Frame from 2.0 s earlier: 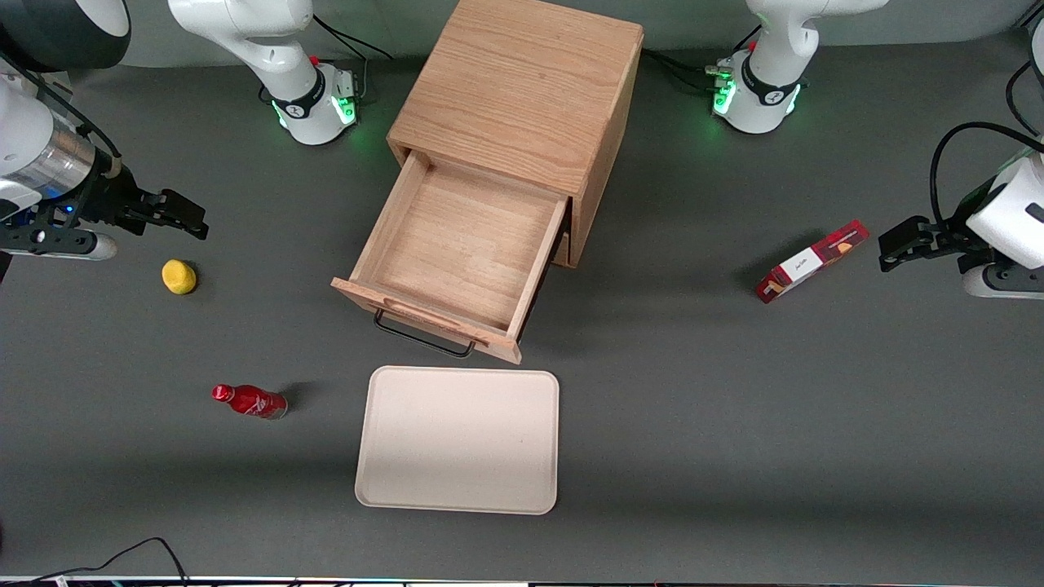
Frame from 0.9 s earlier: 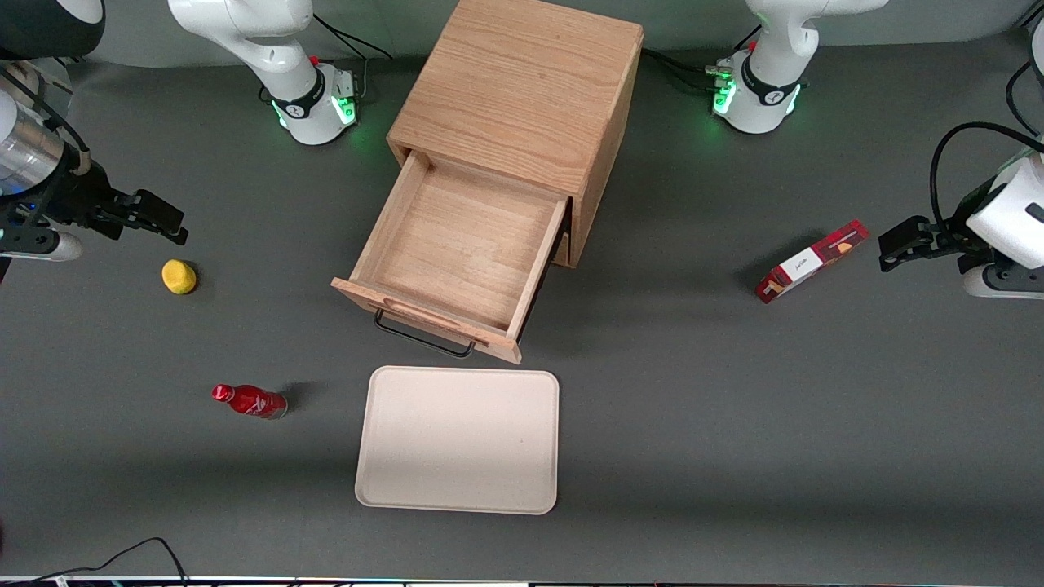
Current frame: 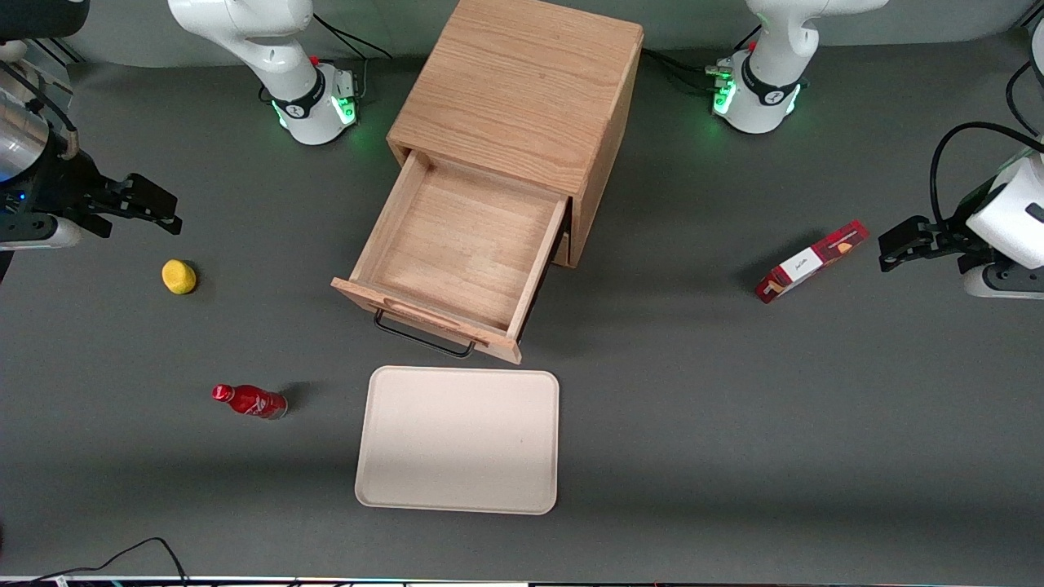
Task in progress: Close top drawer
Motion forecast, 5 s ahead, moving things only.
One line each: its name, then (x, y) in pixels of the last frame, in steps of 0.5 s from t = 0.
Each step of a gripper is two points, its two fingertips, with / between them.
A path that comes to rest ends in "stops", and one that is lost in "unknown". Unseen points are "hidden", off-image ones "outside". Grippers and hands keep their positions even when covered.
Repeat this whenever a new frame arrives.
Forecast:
gripper: (114, 233)/(178, 230) (130, 242)/(196, 215) (226, 275)/(275, 223) (288, 326)/(323, 268) (317, 350)/(347, 292) (348, 360)/(374, 305) (365, 385)/(393, 334) (388, 391)/(416, 344) (391, 381)/(417, 334) (395, 374)/(420, 328) (399, 370)/(424, 325)

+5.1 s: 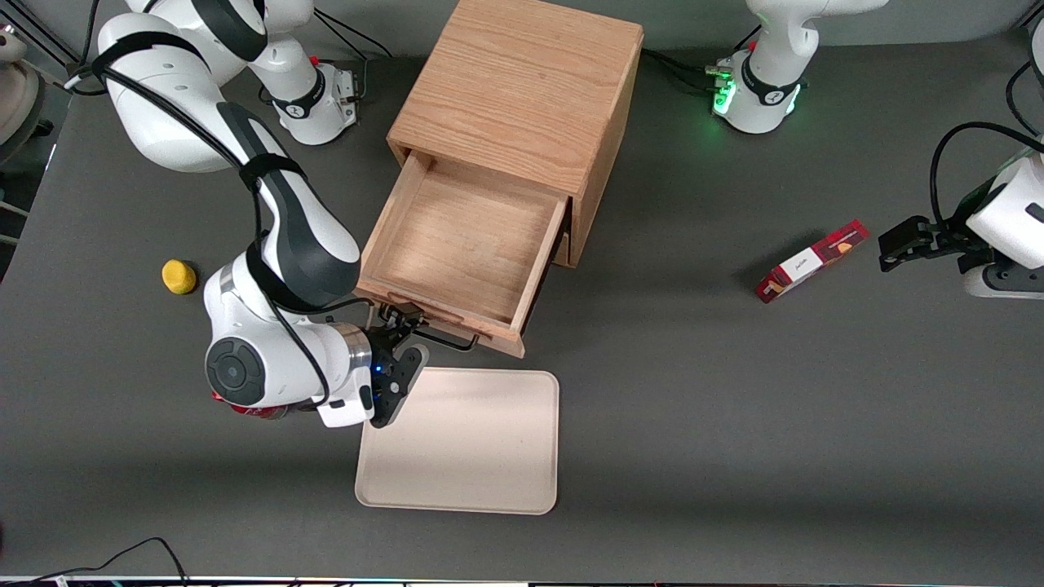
wooden top drawer: (462, 246) (468, 231) (475, 216) (483, 198) (491, 179) (499, 162) (503, 151) (508, 141) stops
gripper: (400, 369)/(425, 324) (413, 354)/(437, 310) (419, 331)/(441, 286) (427, 315)/(450, 271) (447, 290)/(471, 245) (451, 271)/(475, 227) (455, 259)/(480, 217) (464, 239)/(491, 198) (461, 241)/(489, 199) (445, 231)/(478, 188) (329, 166)/(387, 138)

